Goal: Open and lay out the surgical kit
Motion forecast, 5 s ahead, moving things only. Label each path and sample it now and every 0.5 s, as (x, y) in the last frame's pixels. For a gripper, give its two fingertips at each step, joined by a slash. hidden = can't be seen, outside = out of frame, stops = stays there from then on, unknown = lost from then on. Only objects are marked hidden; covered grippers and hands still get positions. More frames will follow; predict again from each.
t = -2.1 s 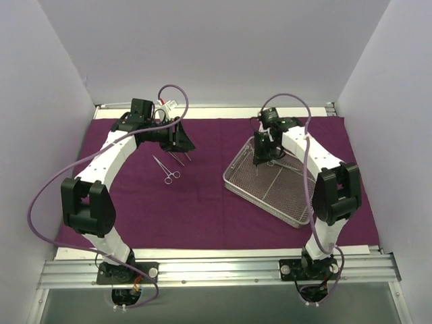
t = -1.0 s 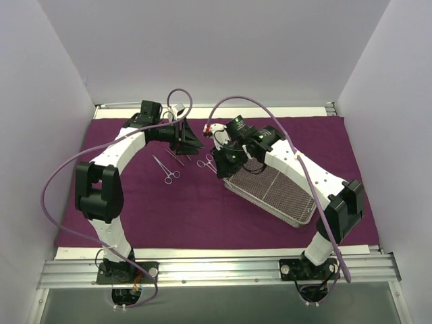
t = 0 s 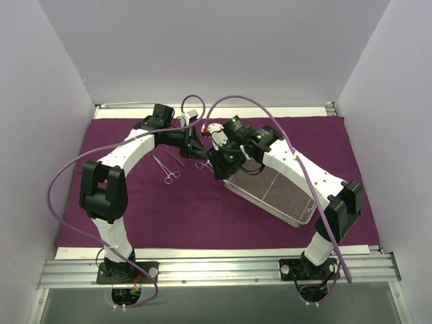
steel ring-handled forceps: (211, 167) (194, 133) (185, 122) (186, 122) (184, 125) (185, 130) (209, 142) (216, 144) (217, 143) (206, 144) (176, 151)
robot's left gripper: (210, 157)/(210, 157) (188, 120)/(188, 120) (178, 110)/(178, 110) (179, 110)/(179, 110) (180, 113)/(180, 113) (166, 130)/(175, 129) (178, 138)/(184, 137) (203, 151)/(209, 150) (209, 150)/(214, 149) (213, 150)/(213, 150) (170, 163)/(170, 163)
robot's right gripper: (218, 178)/(222, 175) (217, 123)/(229, 131) (190, 121)/(194, 133) (188, 121)/(191, 132) (186, 125)/(187, 128) (183, 124)/(183, 125) (208, 138)/(210, 138) (213, 135)/(215, 135) (212, 137)/(214, 137) (208, 137)/(218, 135) (246, 121)/(263, 125)

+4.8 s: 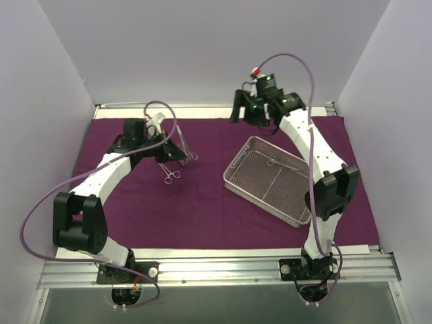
steel ring-handled forceps: (185, 145) (160, 162) (151, 172) (152, 174) (153, 179) (154, 184) stops
robot's left gripper: (186, 157)/(186, 157) (158, 175)/(158, 175) (157, 182)/(157, 182) (157, 182)/(157, 182) (157, 186)/(157, 185) (154, 196)/(157, 191) (144, 188)/(147, 185) (137, 165)/(142, 161) (141, 167)/(146, 164) stops
robot's right gripper: (232, 122)/(249, 124) (245, 127)/(262, 131) (247, 129)/(263, 133) (247, 129)/(263, 133) (246, 129)/(262, 133) (246, 129)/(262, 134) (250, 131)/(263, 135) (283, 155)/(286, 158) (270, 160)/(270, 160) (270, 162)/(270, 162) (270, 165)/(270, 165)

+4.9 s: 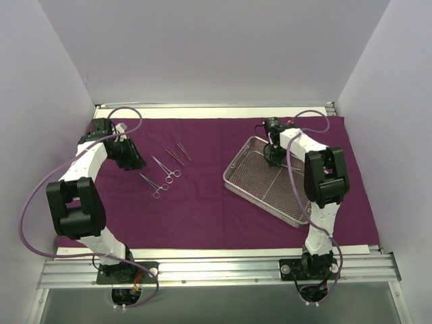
steel surgical scissors: (285, 166) (287, 178) (286, 179) (286, 179) (286, 179) (286, 178) (285, 179) (282, 179) stops
wire mesh tray: (276, 181) (278, 192) stops
robot's right gripper: (270, 165)/(270, 165) (275, 181)/(275, 181) (271, 174)/(282, 179) (280, 176)/(285, 180) (281, 176)/(287, 182) (281, 177)/(286, 184) (282, 178)/(282, 178) (277, 177)/(277, 177) (273, 172)/(280, 179) (277, 178)/(283, 185) (278, 180)/(279, 180)

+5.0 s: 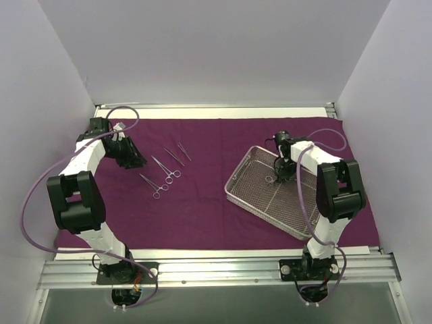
steel surgical scissors: (281, 180) (268, 173) (259, 168) (259, 168) (259, 168) (259, 168) (259, 168) (259, 168) (258, 173) (259, 178) (261, 177)
robot's right gripper: (278, 180)/(279, 180) (268, 178)/(268, 178) (266, 167)/(271, 171) (263, 165)/(270, 172) (264, 171)/(269, 178) (269, 172)/(273, 178) (269, 169)/(272, 175) (270, 172)/(272, 178) (271, 175)/(271, 176) (274, 171)/(274, 172) (266, 160)/(272, 164)

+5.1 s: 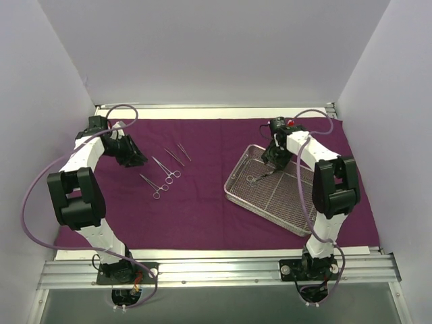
steel surgical scissors: (261, 177) (261, 177) (261, 176) (264, 180) (259, 173) (259, 168) (258, 164) (254, 162) (252, 161) stops
robot's left gripper: (144, 164)/(148, 160) (144, 163)/(148, 159) (144, 162)/(148, 159) (143, 163)/(148, 159) (156, 160)/(161, 156) (191, 148)/(196, 146) (225, 155)/(230, 154) (238, 167)/(244, 166) (241, 172)/(247, 171) (243, 170)/(248, 170) (247, 172)/(247, 172)
robot's right gripper: (267, 163)/(274, 167) (274, 166)/(280, 171) (274, 168)/(278, 171) (274, 168)/(274, 168) (266, 157)/(267, 157) (263, 152)/(264, 152) (264, 144)/(265, 145) (260, 144)/(260, 144) (258, 142)/(259, 142) stops

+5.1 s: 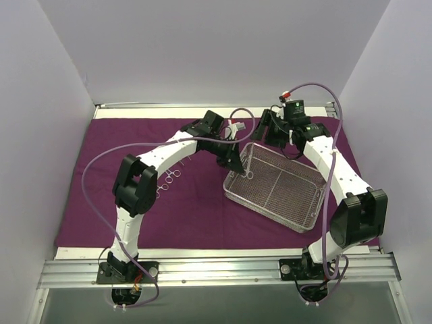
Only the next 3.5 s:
steel surgical scissors: (249, 162) (181, 159) (150, 175) (140, 187) (141, 189) (141, 193) stops
robot's left gripper: (244, 173)/(244, 173) (182, 171)/(182, 171) (156, 187)/(156, 187) (145, 195)/(145, 195) (148, 195)/(148, 195) (146, 200)/(147, 199) (138, 206)/(144, 199) (142, 174)/(151, 169)
robot's right gripper: (253, 138)/(264, 142) (256, 134)/(270, 139) (254, 136)/(267, 141) (252, 137)/(266, 142) (251, 139)/(265, 144) (250, 141)/(263, 146) (250, 141)/(263, 146) (250, 145)/(267, 151)

